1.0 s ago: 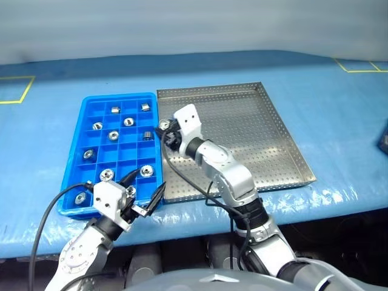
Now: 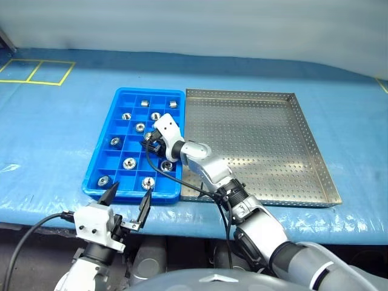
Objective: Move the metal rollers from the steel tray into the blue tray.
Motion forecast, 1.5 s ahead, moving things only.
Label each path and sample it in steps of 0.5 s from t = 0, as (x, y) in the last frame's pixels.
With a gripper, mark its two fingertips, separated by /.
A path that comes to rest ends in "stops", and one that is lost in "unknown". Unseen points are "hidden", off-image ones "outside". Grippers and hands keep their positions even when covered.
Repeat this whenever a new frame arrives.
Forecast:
metal roller: (149, 137) (148, 148) (136, 152) (128, 155)
left gripper: (118, 182)/(150, 189) (118, 169)/(150, 177) (120, 145)/(149, 154) (125, 133)/(153, 142)
right gripper: (141, 142)/(154, 132) (144, 141)/(163, 126) (170, 143)/(189, 127) (190, 152)/(211, 136)

